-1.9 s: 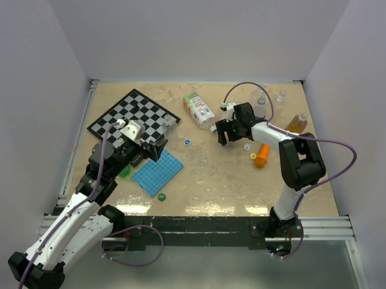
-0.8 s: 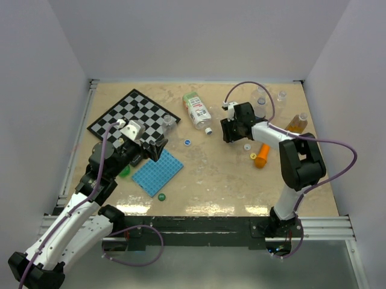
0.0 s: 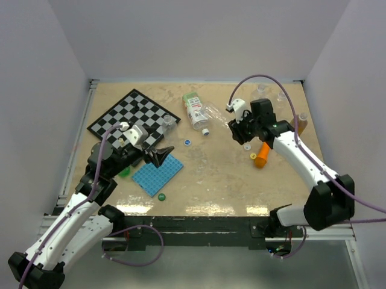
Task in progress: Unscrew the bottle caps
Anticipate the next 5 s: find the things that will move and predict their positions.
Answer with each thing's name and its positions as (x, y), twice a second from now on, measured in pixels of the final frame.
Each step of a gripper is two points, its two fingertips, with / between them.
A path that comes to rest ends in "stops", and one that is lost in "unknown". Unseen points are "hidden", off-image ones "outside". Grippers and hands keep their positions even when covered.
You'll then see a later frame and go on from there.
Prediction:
clear unlabeled plastic bottle: (217, 116) (212, 153) (208, 160) (203, 159) (197, 157) (194, 153) (191, 153) (191, 152) (191, 152) (192, 153) (192, 155)
robot's left gripper: (157, 128)/(173, 146) (185, 129)/(193, 144) (209, 161)/(212, 171) (212, 168)/(213, 172) (195, 171)/(197, 179) (186, 157)/(190, 168) (181, 156)/(185, 167) (181, 155)/(186, 166) (181, 155)/(186, 166) (182, 156)/(187, 167) (184, 157)/(188, 168)
robot's right gripper: (234, 137)/(241, 131) (243, 154)/(241, 144) (235, 155)/(232, 145) (234, 156)/(231, 147) (233, 168)/(229, 144) (224, 163)/(226, 138) (221, 161)/(222, 139) (226, 159)/(228, 136) (228, 157)/(230, 135) (219, 157)/(218, 141) (213, 155)/(212, 146)

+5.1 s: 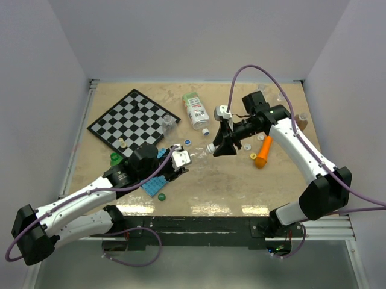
clear unlabeled plastic bottle: (192, 155) (192, 160) (198, 164) (197, 164) (196, 164) (195, 164) (194, 162) (192, 158) (191, 157) (191, 158) (193, 160)
white bottle cap: (211, 148) (212, 153) (220, 160) (218, 160) (217, 159) (216, 159) (214, 156) (211, 151) (210, 149) (210, 150) (213, 153)
robot's left gripper: (184, 158)/(188, 169) (185, 161)/(189, 172) (193, 163)/(195, 175) (193, 163)/(195, 175) (188, 165)/(190, 177) (188, 165)/(190, 176) (186, 163)/(189, 174) (183, 158)/(187, 169) stops
robot's right gripper: (213, 155)/(212, 147) (213, 157)/(211, 151) (223, 162)/(220, 155) (223, 162)/(220, 155) (231, 161)/(229, 142) (234, 165)/(234, 145) (232, 163)/(232, 144) (226, 160)/(225, 140) (219, 161)/(217, 142) (212, 159)/(209, 147) (212, 156)/(210, 150)

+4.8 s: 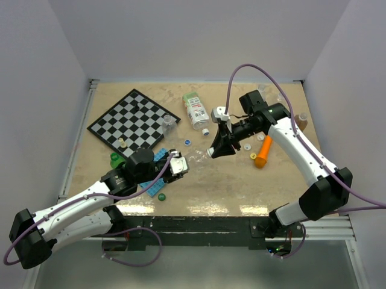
white bottle cap: (211, 152) (217, 157) (218, 157) (215, 156) (213, 155) (213, 154) (212, 152) (210, 150) stops
robot's right gripper: (212, 156)/(210, 150) (220, 158)/(217, 152) (220, 158)/(217, 153) (225, 158)/(220, 144) (236, 163)/(234, 140) (239, 166)/(240, 142) (234, 165)/(235, 142) (228, 163)/(228, 140) (225, 163)/(224, 141) stops

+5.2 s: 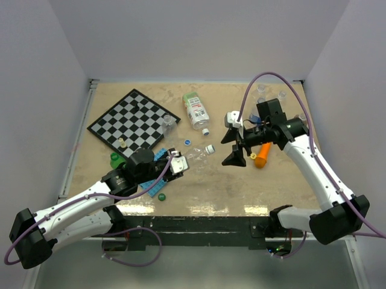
white bottle cap: (210, 149) (210, 149) (210, 149) (213, 152) (216, 155) (217, 157) (215, 155) (214, 155) (213, 154) (211, 150) (209, 148)
robot's right gripper: (222, 163)/(221, 143) (218, 160)/(217, 142) (213, 159)/(211, 146) (211, 155)/(210, 149) (214, 157)/(212, 151) (221, 158)/(218, 152) (224, 160)/(219, 149) (233, 170)/(227, 146) (237, 171)/(236, 145) (230, 160)/(231, 137) (223, 152)/(225, 134)

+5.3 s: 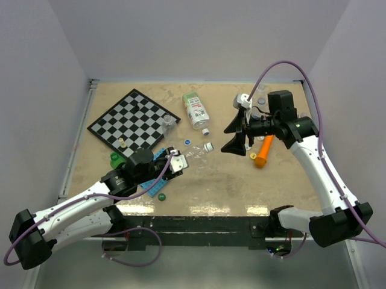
white bottle cap: (209, 147) (209, 147) (208, 147) (208, 148) (210, 150) (214, 153) (213, 154) (211, 151) stops
robot's right gripper: (221, 149)/(224, 132) (219, 144)/(223, 129) (207, 151)/(211, 142) (209, 147)/(209, 146) (211, 152)/(210, 146) (217, 155)/(214, 150) (217, 155)/(214, 150) (222, 160)/(216, 143) (232, 163)/(228, 137) (235, 166)/(234, 140) (229, 164)/(230, 138)

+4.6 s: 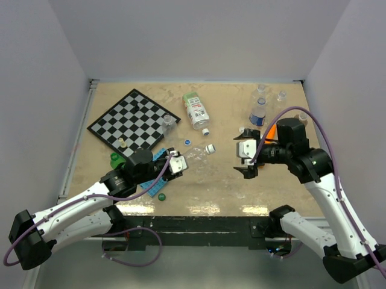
clear unlabeled plastic bottle: (192, 157) (191, 157) (191, 157) (191, 157) (191, 157) (191, 157) (191, 157) (191, 157) (191, 157) (191, 157) (187, 149)
white bottle cap: (210, 149) (210, 148) (210, 148) (210, 148) (209, 148) (209, 148) (209, 149) (209, 149) (218, 151) (220, 150) hidden
robot's right gripper: (234, 166)/(234, 139) (229, 164)/(230, 138) (226, 160)/(228, 138) (223, 157)/(226, 135) (220, 152)/(226, 132) (215, 147)/(221, 132) (209, 151)/(211, 142) (210, 151)/(210, 147) (219, 154)/(217, 148) (219, 152)/(217, 146) (223, 156)/(222, 150)

